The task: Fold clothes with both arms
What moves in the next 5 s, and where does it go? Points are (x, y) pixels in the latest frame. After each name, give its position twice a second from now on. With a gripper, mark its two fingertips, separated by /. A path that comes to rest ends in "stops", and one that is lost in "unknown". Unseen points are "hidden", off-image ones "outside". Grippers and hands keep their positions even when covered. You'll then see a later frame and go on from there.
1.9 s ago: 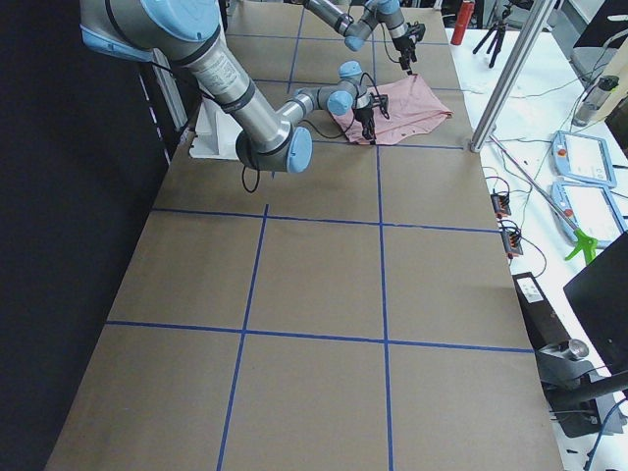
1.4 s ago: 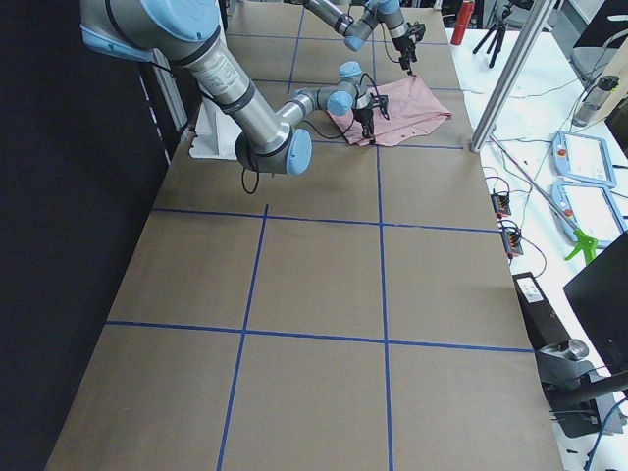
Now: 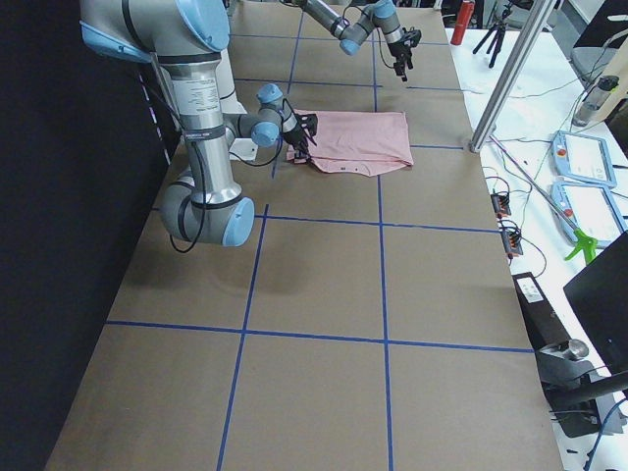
robot's left gripper: (411, 72)/(405, 83) (408, 74)/(403, 85) (382, 80)/(378, 88) (333, 88)/(331, 94) (303, 104)/(304, 110) (295, 111)/(296, 115) (290, 115)/(291, 119) stops
robot's right gripper: (311, 161)/(311, 161) (306, 160)/(305, 165) (300, 154)/(298, 170) (298, 149)/(295, 167) stops

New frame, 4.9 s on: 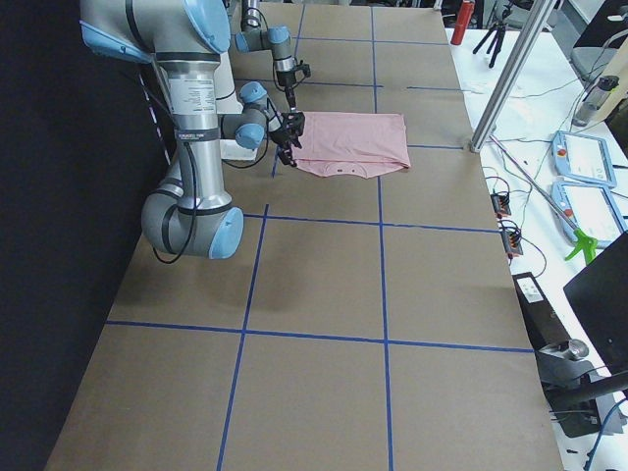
robot's right gripper: (298, 148)/(295, 166) (296, 146)/(292, 163) (297, 147)/(293, 160) (300, 148)/(295, 160) (301, 151)/(297, 163) (301, 153)/(297, 164) (301, 154)/(297, 165) stops

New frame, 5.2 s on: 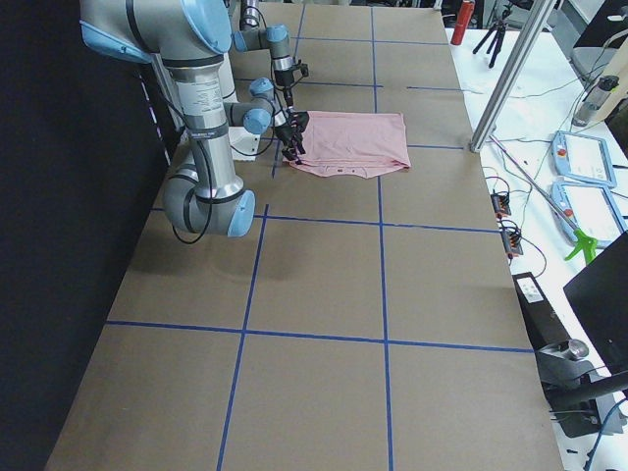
robot's left gripper: (292, 117)/(292, 117) (292, 117)/(292, 117) (292, 117)/(292, 117) (293, 117)/(293, 117) (292, 116)/(293, 117) (292, 116)/(292, 117) (292, 117)/(292, 117) (292, 117)/(292, 117) (292, 116)/(292, 117) (293, 113)/(293, 114) (281, 85)/(281, 86)
robot's right gripper: (303, 156)/(300, 164) (303, 156)/(298, 167) (302, 158)/(298, 167) (301, 159)/(298, 167) (300, 163)/(300, 163) (300, 162)/(299, 164) (300, 159)/(296, 168) (298, 161)/(295, 168) (297, 163)/(296, 165) (298, 157)/(298, 157) (292, 136)/(292, 136)

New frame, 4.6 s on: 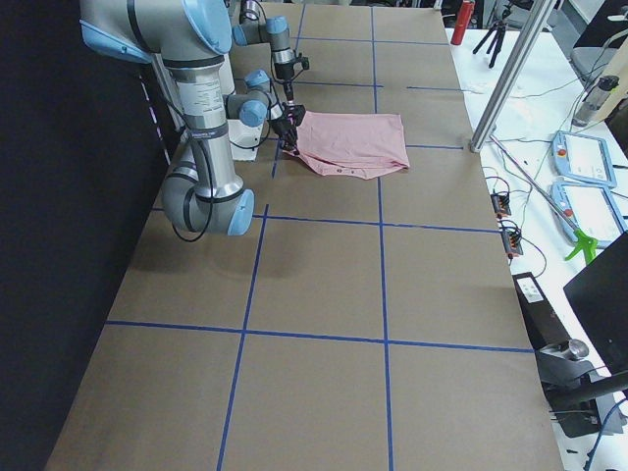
pink shirt: (348, 142) (334, 138) (320, 134) (322, 136) (327, 139) (334, 142) stops
robot's left gripper: (291, 109)/(291, 110) (277, 75)/(277, 75) (281, 66)/(281, 66) (309, 80)/(309, 81) (331, 98)/(331, 98) (341, 105)/(341, 105) (354, 97)/(354, 98) (370, 70)/(365, 81) (371, 47)/(362, 57) (370, 25)/(363, 34) (366, 7)/(361, 17)
robot's right gripper: (298, 153)/(297, 154) (288, 130)/(287, 130) (284, 120)/(284, 121) (312, 128)/(312, 128) (341, 140)/(341, 141) (357, 151)/(357, 152) (364, 150)/(364, 152) (382, 145)/(380, 157) (381, 164)/(384, 180) (364, 226)/(368, 246) (334, 272)/(335, 301)

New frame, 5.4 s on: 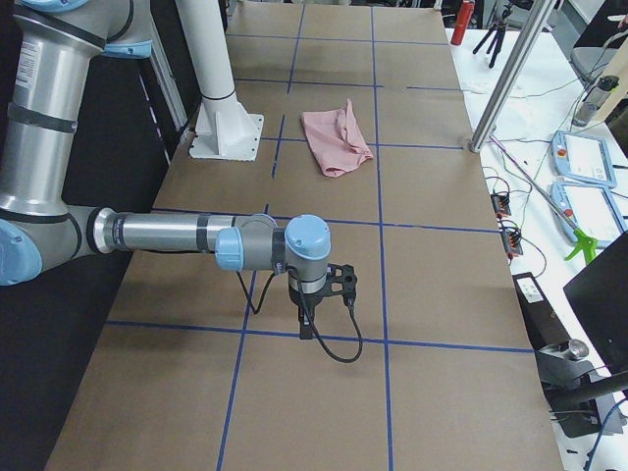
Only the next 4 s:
robot's left gripper: outside/(351, 6) outside stops

